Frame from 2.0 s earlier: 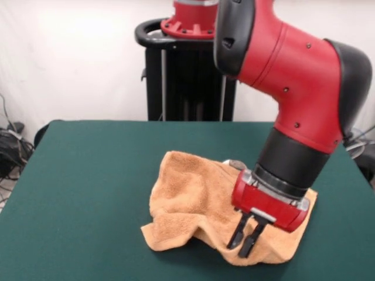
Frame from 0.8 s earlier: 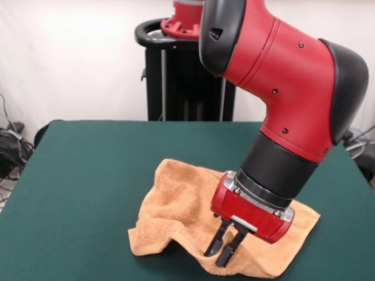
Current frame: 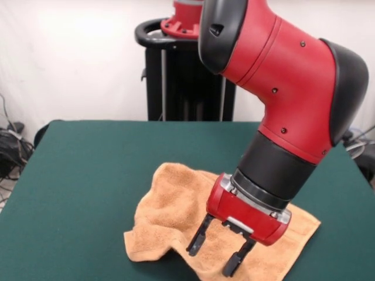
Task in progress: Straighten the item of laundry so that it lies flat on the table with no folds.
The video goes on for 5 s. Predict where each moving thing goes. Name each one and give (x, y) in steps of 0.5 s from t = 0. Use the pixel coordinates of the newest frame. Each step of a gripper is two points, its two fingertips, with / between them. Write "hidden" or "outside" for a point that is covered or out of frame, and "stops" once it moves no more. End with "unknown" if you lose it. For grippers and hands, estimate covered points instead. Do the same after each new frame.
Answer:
orange towel: (220, 226) (216, 232) stops
gripper: (221, 270)/(202, 259) (227, 270)/(202, 255) outside/(205, 266) (229, 269)/(196, 253) (224, 232)/(194, 217) (240, 220)/(212, 208) (256, 208)/(230, 200) (258, 178)/(235, 172) (256, 153)/(234, 147) (244, 149)/(223, 144) (264, 159)/(242, 157)

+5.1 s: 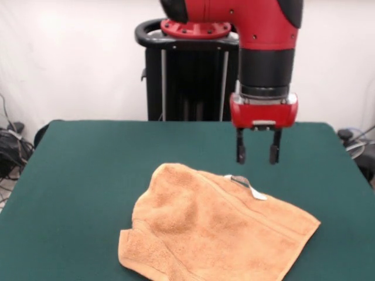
gripper: (273, 162)/(250, 163) (295, 158)/(281, 167) (327, 155)/(317, 168) (289, 164)/(276, 176) (252, 172)/(240, 183) (253, 176)/(245, 186) (254, 186)/(247, 197) (250, 188)/(243, 200) (255, 190)/(248, 201) (264, 192)/(258, 204) (263, 194)/(256, 205)

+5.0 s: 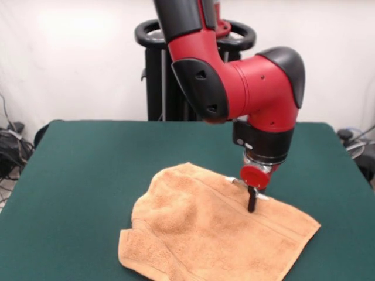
gripper: (263, 194)/(256, 205) (263, 194)/(257, 205) (262, 194)/(258, 205) (261, 195)/(258, 203) (259, 200)/(259, 200) (259, 200)/(259, 200) (259, 200)/(259, 200) (259, 200)/(259, 200) (260, 199)/(260, 199) (262, 197)/(262, 197) (264, 188)/(264, 188)

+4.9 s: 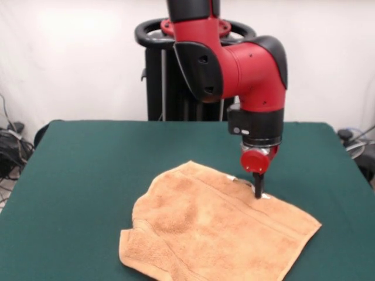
orange towel: (218, 231) (227, 222) (234, 216) (238, 211) stops
gripper: (262, 192)/(262, 192) (269, 179)/(269, 179) (272, 174)/(272, 174) (273, 161)/(273, 161) (268, 154)/(268, 154) (251, 156)/(251, 156) (243, 157)/(243, 157) (257, 152)/(257, 152) (267, 163)/(267, 163) stops

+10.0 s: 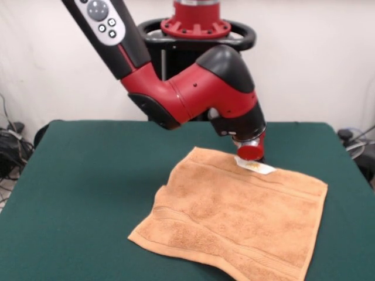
orange towel: (236, 212) (236, 212) (236, 212) (236, 212) (236, 212) (236, 212) (235, 213) (232, 214) (228, 215) stops
gripper: (268, 162)/(268, 162) (269, 162)/(269, 162) (268, 162)/(268, 162) (267, 162)/(267, 162) (267, 163)/(267, 163) (267, 162)/(267, 162) (267, 162)/(267, 162) (255, 165)/(255, 165) (238, 170)/(238, 170) (254, 174)/(254, 174) (255, 177)/(255, 177)

